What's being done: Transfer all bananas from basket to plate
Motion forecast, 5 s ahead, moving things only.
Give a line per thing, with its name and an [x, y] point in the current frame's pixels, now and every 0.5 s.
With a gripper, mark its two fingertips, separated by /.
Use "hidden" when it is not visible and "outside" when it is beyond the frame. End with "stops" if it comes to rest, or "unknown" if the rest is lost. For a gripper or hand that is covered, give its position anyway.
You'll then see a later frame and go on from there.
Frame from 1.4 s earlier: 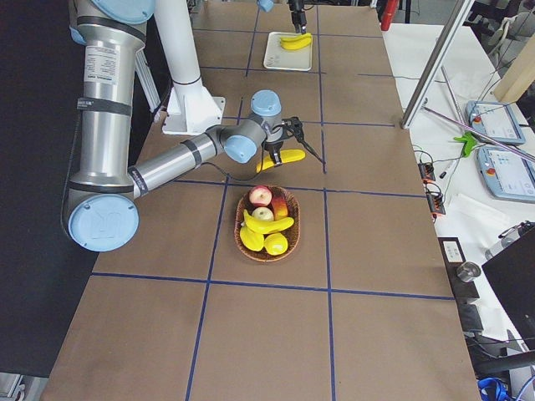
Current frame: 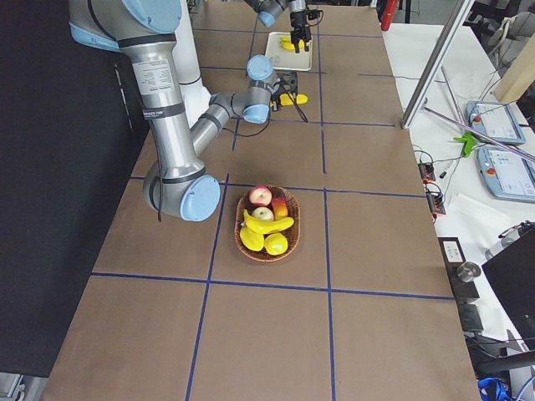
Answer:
straighter yellow banana: [289, 99] [287, 92] [285, 85] [283, 78] [282, 74] [280, 74] [283, 69] [287, 64] [290, 60] [293, 53] [294, 50]
robot's left gripper: [297, 55]/[306, 53] [294, 64]/[304, 62] [289, 70]/[298, 67] [280, 76]/[289, 74] [278, 79]/[286, 77] [280, 81]/[286, 80] [282, 82]/[285, 81] [285, 81]/[288, 81] [294, 76]/[298, 76] [295, 63]/[299, 64] [297, 51]/[301, 52]
robot's right gripper: [280, 97]/[280, 106] [276, 86]/[277, 94] [276, 81]/[276, 88] [275, 75]/[275, 83] [272, 72]/[273, 80] [271, 72]/[271, 79] [269, 69]/[270, 82] [270, 68]/[271, 86] [278, 85]/[279, 102] [284, 107]/[286, 122] [282, 115]/[285, 131]

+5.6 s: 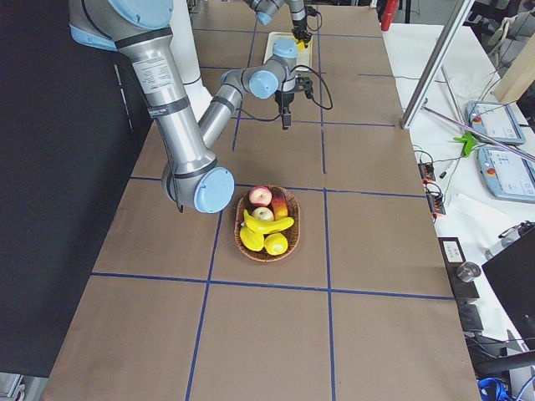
robot's left gripper: [300, 48]/[304, 49] [296, 41]/[305, 46] [296, 35]/[306, 38] [295, 40]/[304, 42] [293, 44]/[302, 46] stops
robot's right gripper: [281, 113]/[285, 129] [280, 113]/[284, 129] [275, 124]/[280, 140] [268, 150]/[274, 168] [259, 183]/[266, 203] [260, 212]/[266, 231] [261, 220]/[266, 237] [261, 223]/[265, 237] stops

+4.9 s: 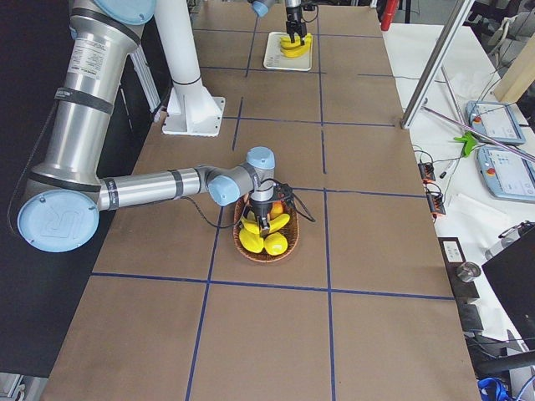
curved yellow banana: [265, 226] [273, 210] [285, 186] [293, 149] [291, 128] [288, 107] [286, 96] [284, 89] [283, 87] stops
robot's left gripper: [292, 45]/[301, 47] [292, 45]/[301, 47] [291, 50]/[300, 52] [291, 57]/[300, 58] [288, 65]/[299, 66] [288, 67]/[300, 69] [287, 67]/[300, 70] [288, 70]/[302, 73] [287, 74]/[302, 78] [286, 77]/[300, 81] [288, 80]/[297, 83]
robot's right gripper: [260, 228]/[263, 236] [267, 217]/[270, 225] [279, 189]/[282, 197] [288, 150]/[291, 158] [286, 121]/[288, 129] [282, 107]/[284, 114] [278, 100]/[280, 105] [279, 92]/[281, 98] [278, 89]/[280, 95] stops

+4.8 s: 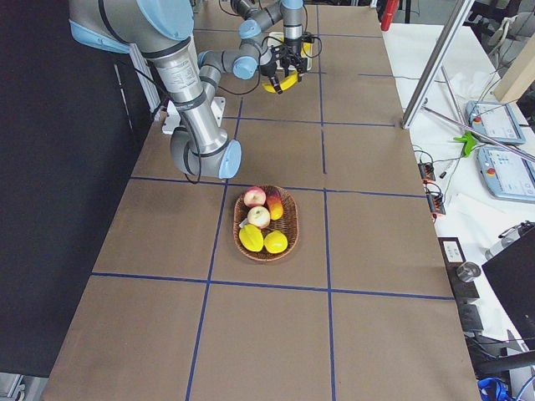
curved yellow banana: [281, 84] [280, 84] [279, 84] [279, 84] [282, 79] [284, 73] [287, 68] [289, 63] [291, 57] stops
robot's left gripper: [286, 78]/[299, 82] [289, 82]/[295, 83] [289, 82]/[295, 83] [290, 82]/[295, 83] [290, 83]/[295, 85] [291, 78]/[296, 80] [294, 64]/[299, 66] [295, 52]/[300, 53] [298, 52]/[302, 53] [298, 52]/[306, 55] [302, 35]/[313, 38]
robot's right gripper: [278, 87]/[280, 93] [278, 88]/[280, 93] [277, 87]/[280, 93] [275, 81]/[280, 94] [271, 76]/[277, 90] [271, 80]/[276, 95] [280, 102]/[285, 118] [284, 130]/[292, 147] [283, 136]/[292, 152] stops

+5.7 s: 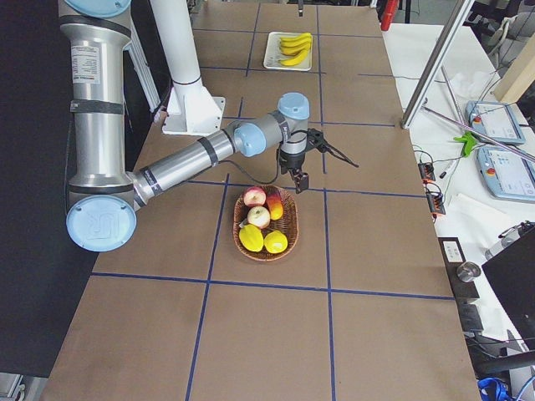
robot's left gripper: [298, 12]/[298, 18] outside/[293, 3] outside/[292, 1] outside/[291, 1] outside/[285, 2] stops
robot's right gripper: [285, 174]/[299, 192] [287, 201]/[302, 221] [276, 244]/[285, 271] [270, 260]/[275, 289] [273, 244]/[275, 272] [270, 242]/[272, 269] stops

